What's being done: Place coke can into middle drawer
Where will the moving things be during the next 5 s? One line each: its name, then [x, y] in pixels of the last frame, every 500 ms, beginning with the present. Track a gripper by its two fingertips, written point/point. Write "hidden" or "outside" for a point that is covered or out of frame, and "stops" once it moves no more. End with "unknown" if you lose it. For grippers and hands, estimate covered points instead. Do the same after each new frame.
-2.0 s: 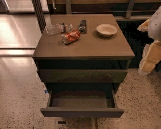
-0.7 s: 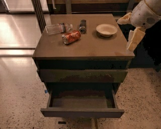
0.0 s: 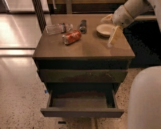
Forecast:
red coke can: [71, 37] [71, 37] [71, 37] [71, 37] [71, 37] [71, 37] [71, 37] [72, 37] [72, 37] [71, 37] [68, 36]
robot gripper: [109, 46]/[101, 21] [98, 43]/[91, 19] [88, 42]/[80, 19] [79, 44]/[72, 22] [71, 46]/[65, 26] [67, 47]/[62, 28] [65, 47]/[61, 29] [63, 44]/[60, 33] [62, 43]/[60, 36] [61, 42]/[59, 36] [57, 40]/[55, 34]

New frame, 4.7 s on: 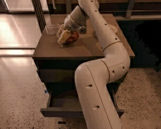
red coke can: [69, 37] [67, 36] [67, 35] [71, 30] [78, 14] [78, 13] [79, 19] [82, 31] [87, 46] [90, 55] [89, 57]
robot gripper: [59, 42]/[58, 36] [55, 40]/[54, 33] [54, 37]/[53, 31] [57, 31]/[56, 24] [61, 12]/[61, 3] [58, 10]/[60, 1] [58, 15]/[62, 4] [63, 26]/[67, 15] [70, 41]/[74, 31] [74, 50]/[78, 41] [73, 53]/[78, 44]

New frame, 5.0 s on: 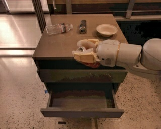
red coke can: [89, 57] [92, 68] [95, 79] [98, 86] [99, 89] [99, 92] [96, 97] [95, 99] [95, 100] stops
robot gripper: [73, 53]/[78, 44] [78, 63]/[83, 55] [82, 74]/[88, 67] [87, 80]/[91, 74] [88, 82]/[93, 77] [88, 86]/[93, 81] [86, 91]/[91, 86] [86, 93]/[90, 89] [86, 95]/[90, 91] [86, 96]/[90, 92] [86, 96]/[90, 92]

